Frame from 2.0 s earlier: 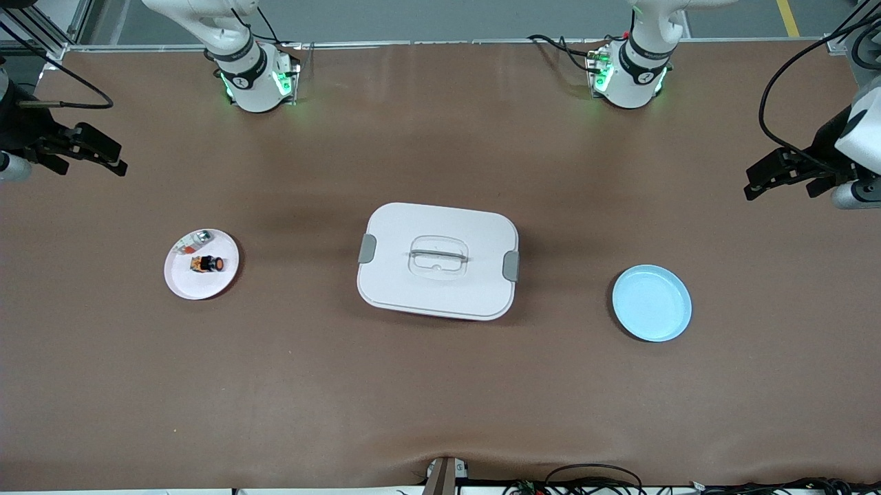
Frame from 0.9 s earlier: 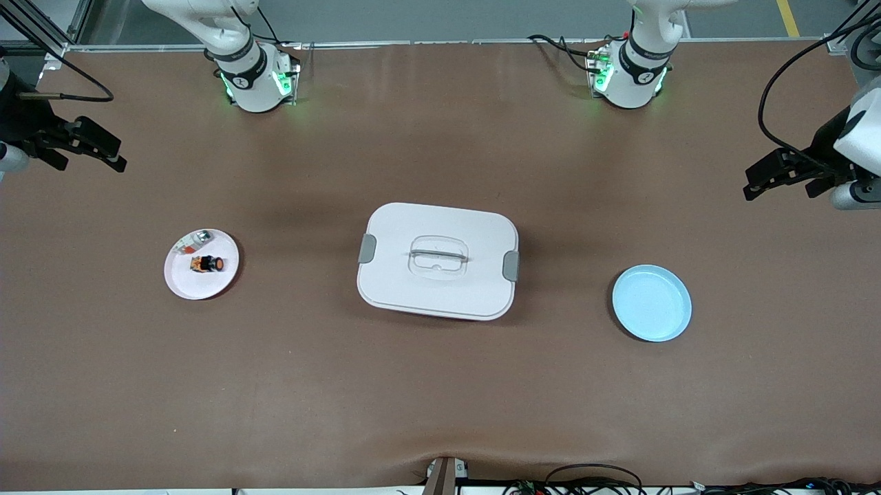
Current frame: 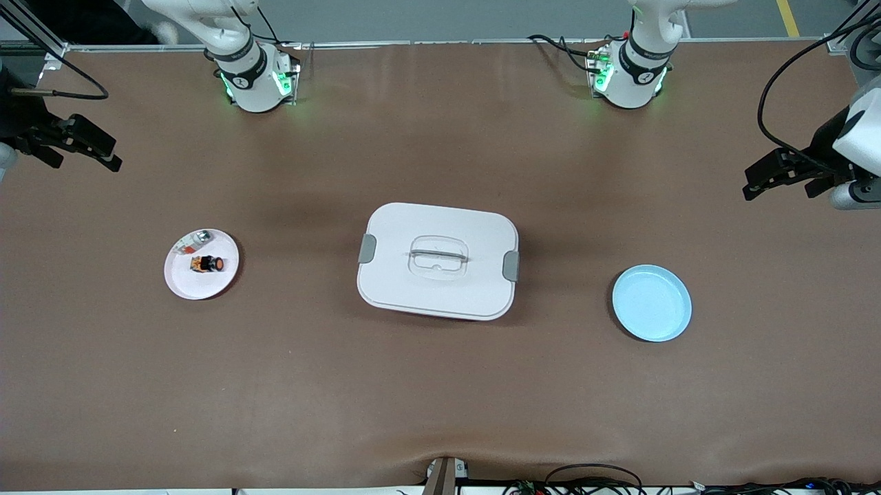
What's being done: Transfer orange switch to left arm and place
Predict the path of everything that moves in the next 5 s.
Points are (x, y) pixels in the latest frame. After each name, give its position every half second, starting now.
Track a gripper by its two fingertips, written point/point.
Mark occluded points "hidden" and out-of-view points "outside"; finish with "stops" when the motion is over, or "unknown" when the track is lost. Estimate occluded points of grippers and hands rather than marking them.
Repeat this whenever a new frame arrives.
robot's right gripper: (63, 164)/(117, 167) (66, 161)/(120, 164) (90, 175)/(141, 178) (111, 205)/(159, 207) (113, 221)/(159, 224) (146, 238)/(187, 241) (163, 253)/(201, 251) (173, 264)/(208, 262) (179, 264)/(213, 261) (186, 264)/(219, 262) (189, 263)/(221, 262)

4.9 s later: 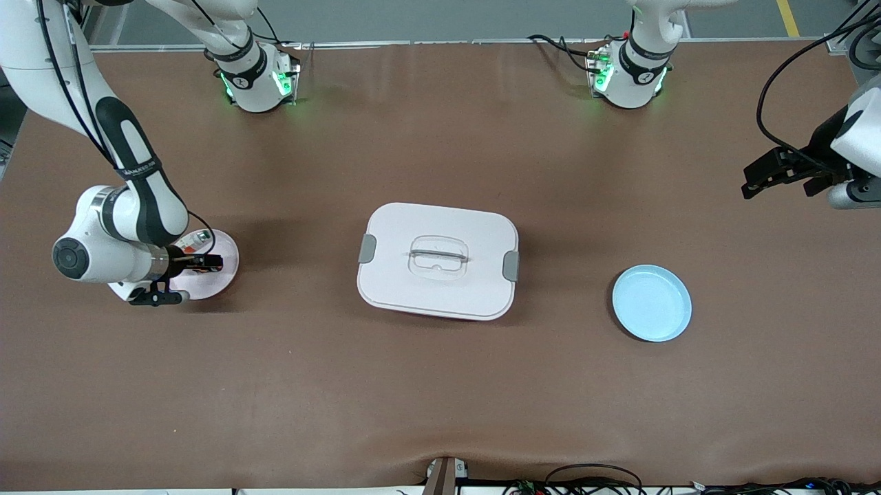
orange and black switch: (207, 264) (207, 264) (207, 264) (207, 262) (217, 254) (264, 242) (311, 230) (369, 228) (410, 225) (442, 229) (458, 240)
robot's left gripper: (747, 194)/(804, 192) (747, 194)/(804, 192) (746, 194)/(804, 191) (739, 192)/(794, 191) (723, 179)/(773, 184) (693, 164)/(732, 177) (635, 166)/(667, 186) (512, 174)/(551, 200) (468, 211)/(504, 228) (448, 227)/(482, 239) (448, 230)/(482, 242)
robot's right gripper: (188, 263)/(220, 262) (191, 262)/(223, 261) (193, 262)/(223, 261) (198, 261)/(221, 261) (197, 248)/(221, 252) (241, 230)/(264, 243) (302, 218)/(322, 241) (375, 214)/(390, 245) (417, 205)/(426, 242) (453, 212)/(456, 252) (477, 226)/(477, 266)

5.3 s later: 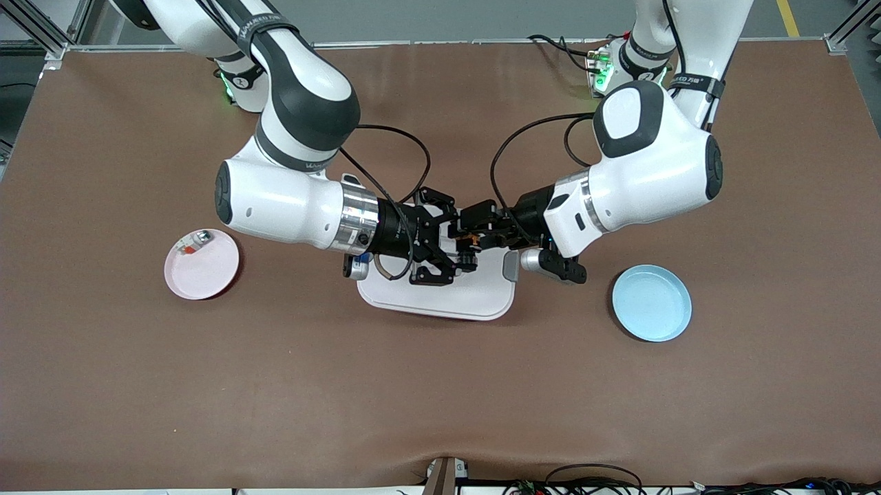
orange and black switch: (465, 247) (468, 252) (468, 257) (482, 255) (531, 229) (594, 199) (642, 191) (689, 183) (717, 199) (705, 260) (691, 283)
robot's left gripper: (449, 232)/(478, 244) (453, 237)/(465, 243) (453, 238)/(465, 244) (464, 240)/(477, 247) (515, 212)/(527, 220) (593, 171)/(606, 180) (658, 152)/(675, 154) (688, 165)/(704, 158) (718, 205)/(729, 190) (701, 269)/(704, 253) (687, 293)/(687, 278)
robot's right gripper: (479, 225)/(479, 266) (480, 227)/(480, 268) (479, 225)/(478, 270) (476, 220)/(475, 275) (458, 226)/(458, 280) (396, 223)/(411, 270) (298, 224)/(329, 253) (228, 232)/(268, 238) (160, 231)/(207, 229) (138, 202)/(188, 201) (124, 202)/(176, 201)

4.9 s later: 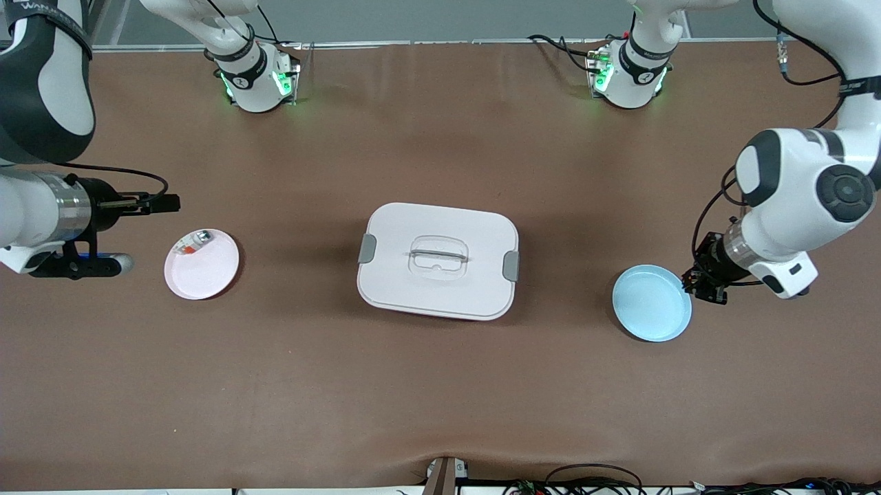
orange and black switch: (692, 282) (682, 287) (671, 292) (662, 296) (654, 296) stops
robot's left gripper: (691, 291)/(691, 276) (672, 297)/(672, 283) (663, 299)/(663, 286) (658, 303)/(658, 289) (647, 302)/(648, 289) (644, 303)/(644, 290) (644, 303)/(645, 290) (649, 318)/(650, 285) (655, 324)/(666, 291) (642, 315)/(676, 300) (640, 307)/(680, 307)
robot's right gripper: (126, 202)/(178, 201) (97, 200)/(149, 203) (96, 200)/(147, 202) (89, 199)/(141, 202) (87, 189)/(141, 191) (82, 192)/(137, 194) (89, 186)/(142, 189) (91, 178)/(142, 181) stops

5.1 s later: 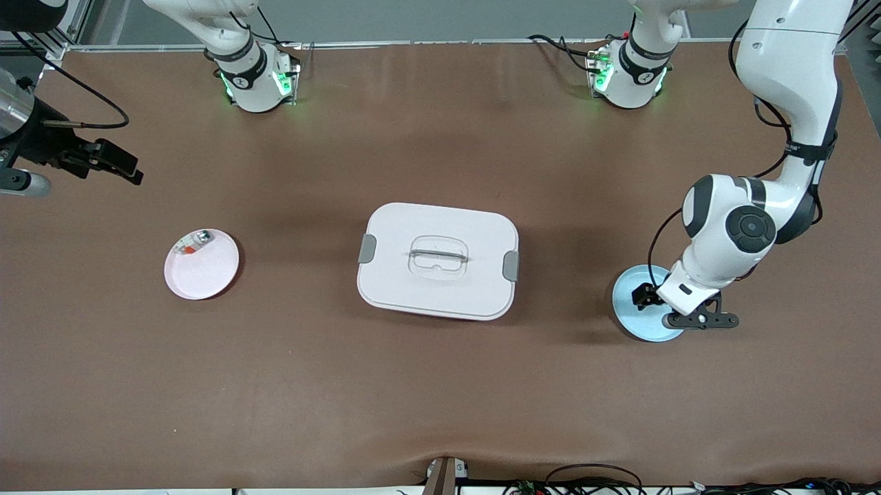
robot's left gripper: (641, 307)/(681, 308) (655, 307)/(697, 307) (682, 293)/(726, 291) (700, 271)/(748, 268) (718, 251)/(769, 249) (747, 239)/(803, 236) (764, 224)/(823, 221) (760, 223)/(819, 221) (765, 209)/(825, 206) (753, 207)/(812, 204) (751, 208)/(810, 206)
robot's right gripper: (89, 174)/(139, 179) (86, 178)/(136, 183) (84, 180)/(134, 185) (82, 183)/(132, 189) stops

